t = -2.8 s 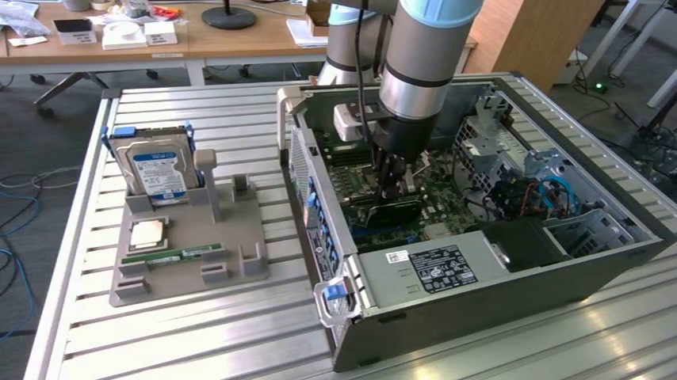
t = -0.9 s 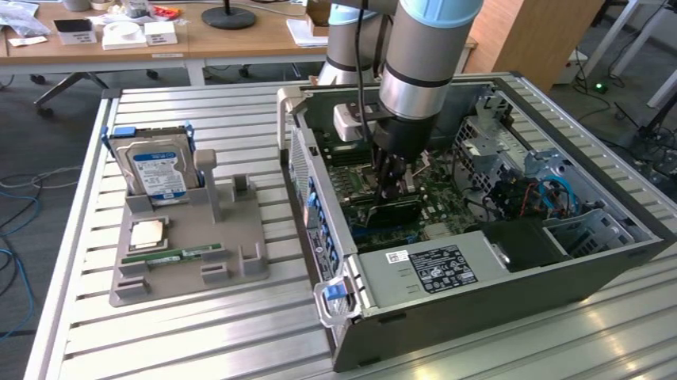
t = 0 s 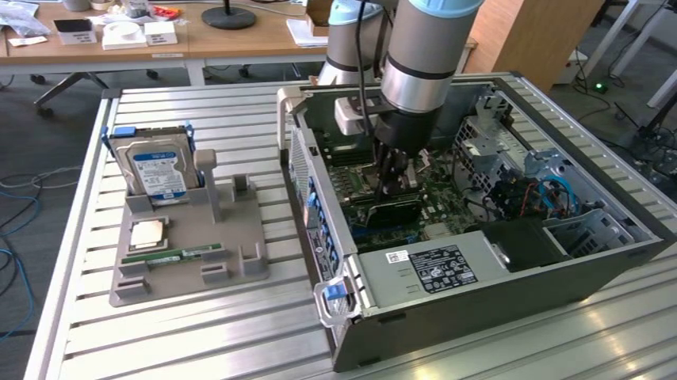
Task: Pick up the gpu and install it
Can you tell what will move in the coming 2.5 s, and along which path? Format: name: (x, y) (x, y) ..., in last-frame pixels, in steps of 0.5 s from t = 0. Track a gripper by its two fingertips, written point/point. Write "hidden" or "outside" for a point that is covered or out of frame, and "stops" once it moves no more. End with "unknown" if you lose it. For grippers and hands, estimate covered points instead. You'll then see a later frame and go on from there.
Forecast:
gripper: (383, 198)/(383, 198) (385, 195)/(385, 195) (388, 192)/(388, 193) (391, 191)/(391, 191) (392, 187)/(392, 188) (394, 183)/(394, 183)

